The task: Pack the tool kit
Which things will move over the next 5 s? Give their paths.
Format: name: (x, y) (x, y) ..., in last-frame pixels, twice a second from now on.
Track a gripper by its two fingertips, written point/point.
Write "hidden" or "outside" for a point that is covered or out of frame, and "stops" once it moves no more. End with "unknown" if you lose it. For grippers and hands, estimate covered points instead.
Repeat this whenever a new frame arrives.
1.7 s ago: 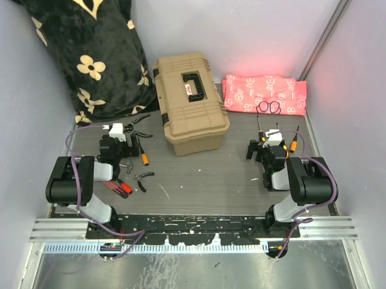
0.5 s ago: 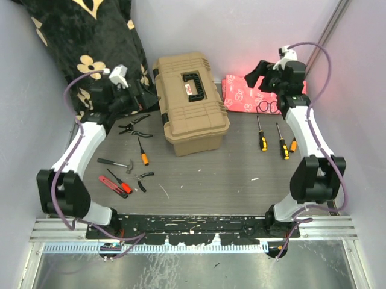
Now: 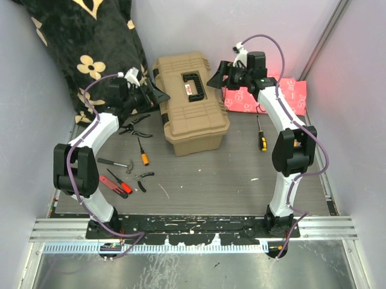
tan toolbox: (191, 104) (193, 104) (195, 105) (199, 116) (202, 128) (204, 136) (203, 136) (203, 136) (204, 136) (205, 135) (206, 134)
robot's left gripper: (157, 103)/(169, 97) (164, 107)/(175, 100) (168, 109)/(180, 103) (177, 122)/(189, 118) (183, 142)/(194, 142) (181, 155)/(192, 158) (164, 137)/(177, 141) (133, 138)/(146, 131) (143, 145)/(151, 133) (153, 132)/(157, 121) (159, 124)/(161, 113)
robot's right gripper: (207, 84)/(220, 85) (201, 91)/(213, 90) (208, 92)/(217, 90) (218, 102)/(226, 100) (222, 114)/(230, 112) (219, 119)/(231, 117) (213, 119)/(226, 115) (190, 132)/(203, 124) (179, 136)/(194, 124) (179, 133)/(196, 122) (180, 127)/(197, 118)

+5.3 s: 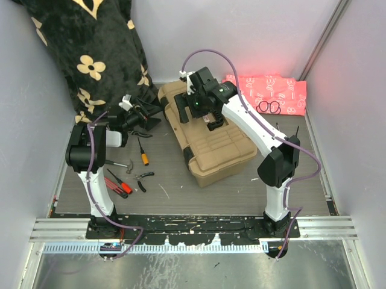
robot's left gripper: (161, 119)/(163, 108) (162, 115)/(161, 105) (164, 119)/(163, 110) (166, 116)/(164, 108) (168, 113)/(165, 104) (170, 112)/(167, 101) (174, 109)/(171, 99) (175, 108)/(171, 98) (174, 108)/(171, 98) (174, 107)/(170, 97) (169, 105)/(166, 94)
robot's right gripper: (182, 121)/(199, 114) (181, 118)/(199, 112) (180, 116)/(197, 110) (180, 116)/(197, 110) (181, 115)/(197, 110) (182, 114)/(199, 109) stops

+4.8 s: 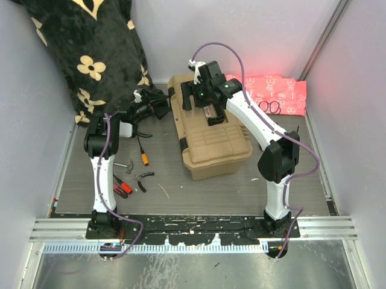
tan toolbox: (210, 126) (207, 125) (206, 125) (205, 124) (206, 123) (203, 124) (202, 124) (202, 124) (203, 123) (204, 117) (205, 111)
robot's left gripper: (171, 106)/(167, 95) (169, 104)/(165, 94) (168, 104)/(164, 93) (164, 105)/(161, 94) (156, 93)/(151, 82) (152, 101)/(146, 87) (157, 114)/(152, 103) (158, 112)/(154, 102) (154, 77)/(157, 74) (158, 123)/(164, 119) (162, 153)/(169, 145)
robot's right gripper: (183, 112)/(199, 108) (181, 112)/(197, 107) (181, 111)/(197, 107) (180, 111)/(195, 107) (182, 108)/(196, 105) (179, 111)/(193, 108) (180, 112)/(194, 108) (180, 112)/(194, 108) (183, 110)/(194, 107) (187, 95)/(197, 93) (187, 95)/(198, 93)

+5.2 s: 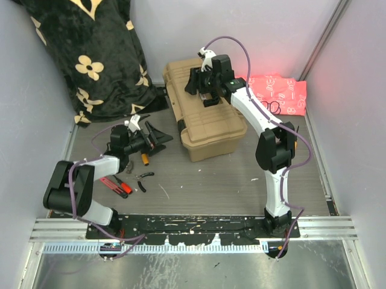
tan toolbox: (205, 109) (207, 108) (213, 105) (215, 104) (217, 104) (219, 103) (220, 102) stops
robot's left gripper: (166, 146)/(172, 137) (175, 136)/(179, 128) (185, 141)/(190, 133) (193, 136)/(196, 128) (202, 136)/(204, 128) (209, 136)/(211, 129) (216, 136)/(218, 128) (219, 135)/(220, 127) (217, 136)/(219, 129) (213, 130)/(214, 122) (204, 129)/(203, 122)
robot's right gripper: (188, 95)/(198, 93) (192, 93)/(203, 91) (199, 90)/(210, 88) (201, 90)/(212, 88) (204, 89)/(214, 87) (206, 88)/(216, 87) (209, 88)/(218, 87) stops

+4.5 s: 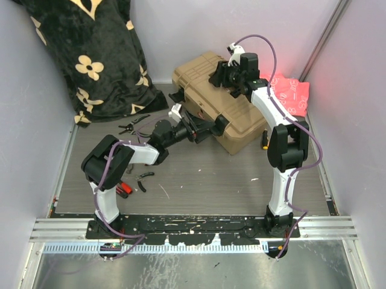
robot's left gripper: (213, 130)/(214, 122) (205, 129)/(204, 122) (194, 126)/(193, 121) (179, 111)/(185, 109) (175, 113)/(183, 110) (167, 104)/(176, 100) (167, 84)/(177, 85) (177, 86)/(184, 90) (181, 81)/(190, 87) (183, 91)/(192, 94) (190, 95)/(199, 96)
robot's right gripper: (211, 87)/(220, 86) (210, 88)/(219, 87) (210, 88)/(219, 87) (210, 90)/(219, 90) (205, 95)/(215, 94) (200, 97)/(213, 95) (204, 95)/(217, 93) (205, 95)/(217, 94) (209, 92)/(225, 91) (230, 80)/(246, 85) (231, 79)/(247, 83)

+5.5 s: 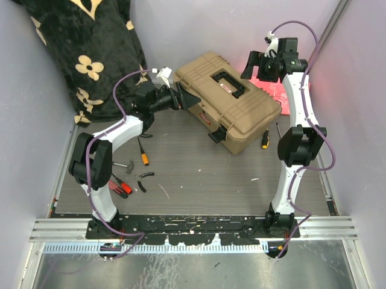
tan toolbox: (227, 102) (227, 103) (221, 109) (214, 114) (208, 120) (206, 122) stops
robot's left gripper: (191, 99)/(200, 99) (196, 105)/(205, 102) (193, 110)/(202, 106) (180, 124)/(189, 119) (155, 109)/(165, 121) (160, 108)/(165, 115) (163, 97)/(167, 102) (168, 100)/(171, 105) (168, 103)/(170, 108) (168, 103)/(168, 103) (169, 97)/(169, 97)
robot's right gripper: (240, 77)/(258, 79) (234, 87)/(249, 86) (229, 95)/(244, 94) (216, 109)/(231, 107) (214, 111)/(229, 108) (213, 111)/(228, 109) (213, 112)/(228, 109) (213, 112)/(228, 110) (213, 112)/(228, 110) (213, 112)/(228, 109) (212, 109)/(229, 106)

